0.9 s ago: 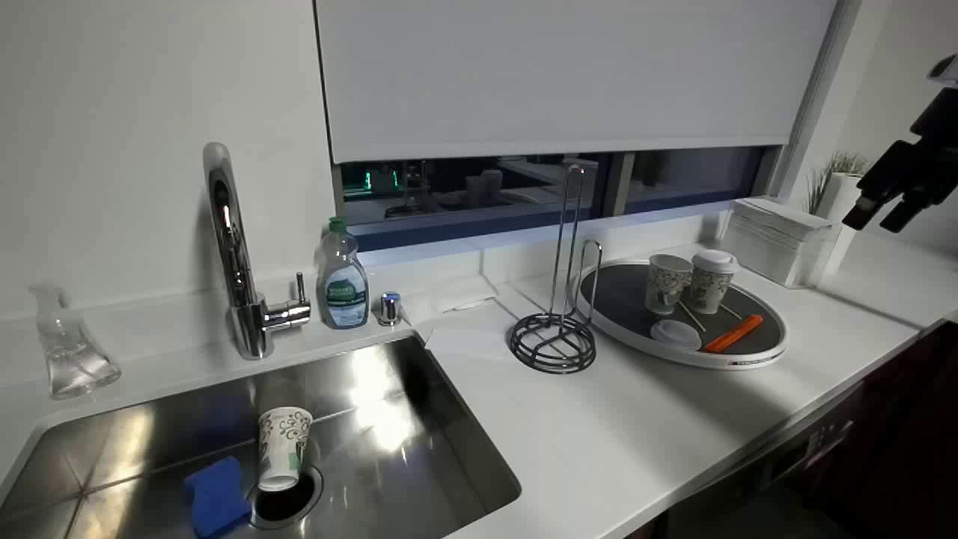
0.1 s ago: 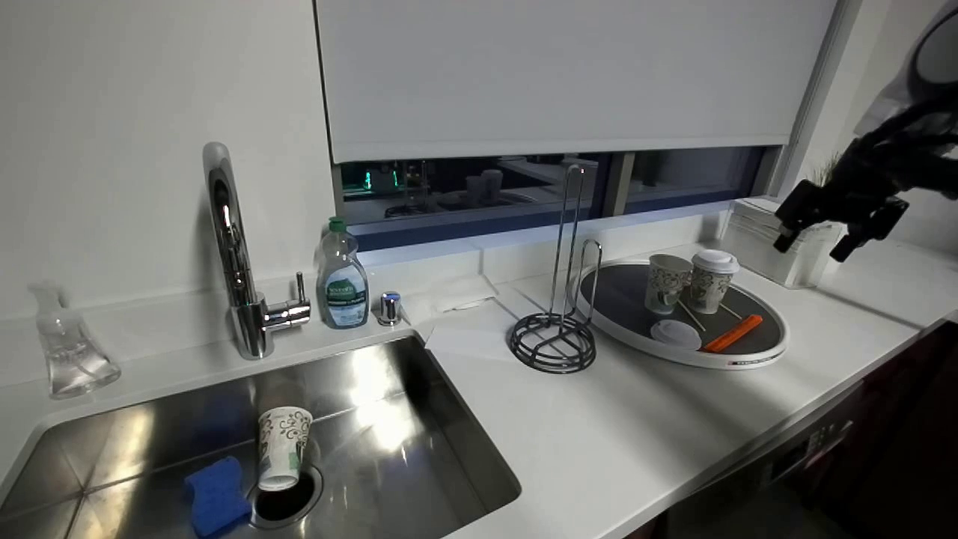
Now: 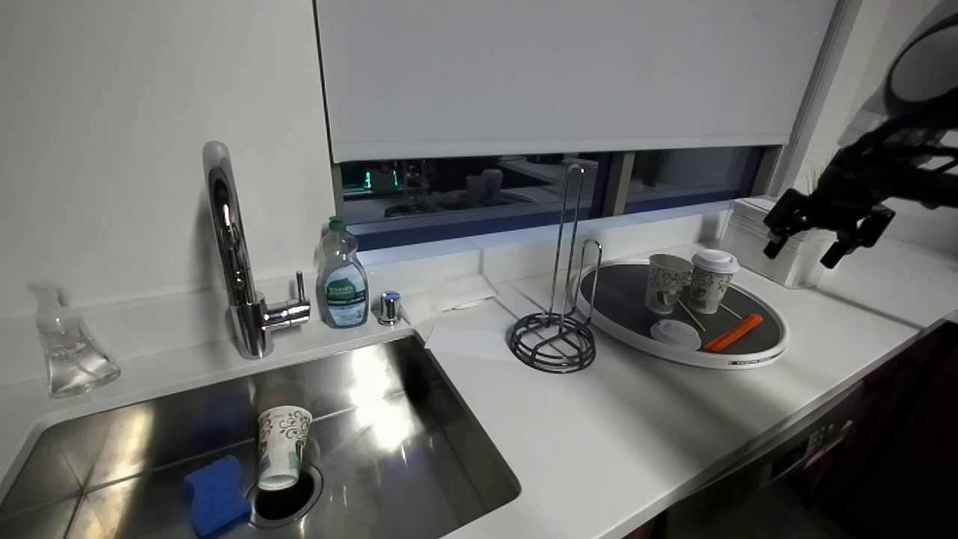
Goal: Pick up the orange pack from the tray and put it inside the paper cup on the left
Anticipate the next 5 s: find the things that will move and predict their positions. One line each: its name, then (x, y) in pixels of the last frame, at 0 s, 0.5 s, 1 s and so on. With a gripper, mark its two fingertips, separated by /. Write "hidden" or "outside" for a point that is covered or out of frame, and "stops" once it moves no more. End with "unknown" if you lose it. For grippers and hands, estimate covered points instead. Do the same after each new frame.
orange pack: (733, 334) (733, 334) (733, 334) (733, 334) (733, 334) (731, 334) (736, 327) (762, 301) (768, 232) (755, 190) (736, 161)
gripper: (823, 266)/(770, 258) (803, 304)/(749, 294) (795, 316)/(741, 303) (772, 342)/(723, 328) (757, 331)/(724, 321) (746, 336)/(717, 327) (734, 331)/(731, 330) (753, 315)/(753, 315) (768, 242)/(767, 242) (741, 146)/(741, 146) (745, 129)/(745, 129)

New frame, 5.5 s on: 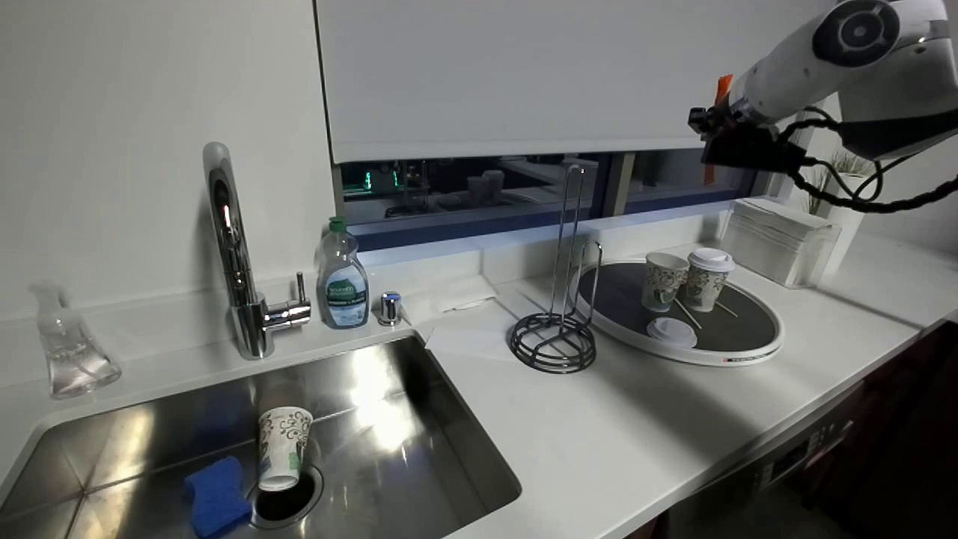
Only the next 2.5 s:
orange pack: (717, 130) (699, 161) (681, 192) (668, 217) (661, 258) (661, 260)
gripper: (705, 136)/(704, 136) (701, 156)/(700, 156) (686, 186)/(686, 185) (662, 218)/(661, 218) (666, 220)/(653, 220) (684, 207)/(647, 205)

